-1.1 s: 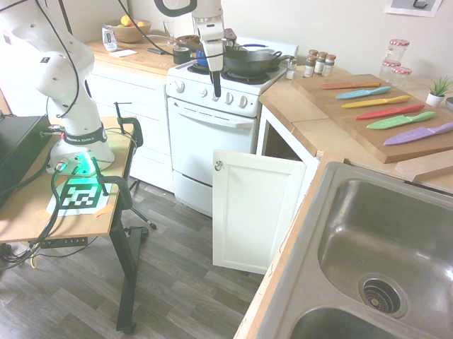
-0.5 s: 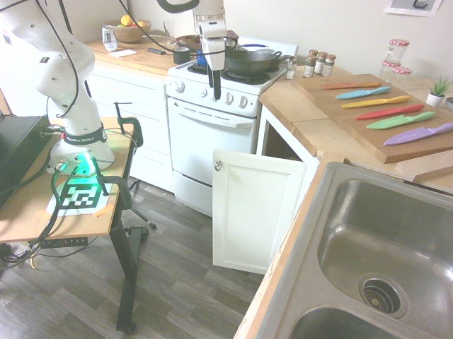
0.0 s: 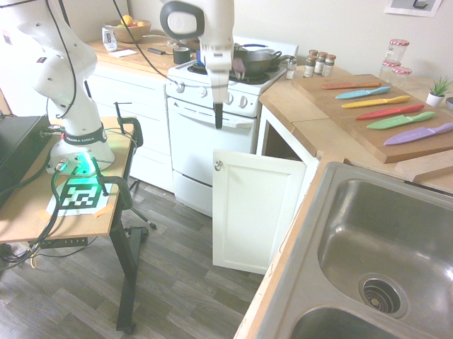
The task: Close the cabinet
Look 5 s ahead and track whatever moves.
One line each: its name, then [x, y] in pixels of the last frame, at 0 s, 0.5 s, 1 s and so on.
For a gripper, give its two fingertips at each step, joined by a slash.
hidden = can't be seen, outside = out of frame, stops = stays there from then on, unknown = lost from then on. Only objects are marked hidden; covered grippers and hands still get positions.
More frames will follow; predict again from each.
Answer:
white cabinet door: [253, 210] [253, 210] [253, 210] [253, 210] [253, 210] [253, 210] [253, 210] [253, 210] [254, 210] [254, 208] [260, 201]
gripper: [219, 125]/[218, 113] [224, 152]/[224, 137] [230, 165]/[231, 149] [233, 183]/[233, 167] [239, 191]/[238, 175] [243, 186]/[241, 171] [242, 183]/[241, 174] [244, 181]/[242, 172] [240, 176]/[240, 176] [236, 164]/[236, 164] [242, 152]/[242, 152]

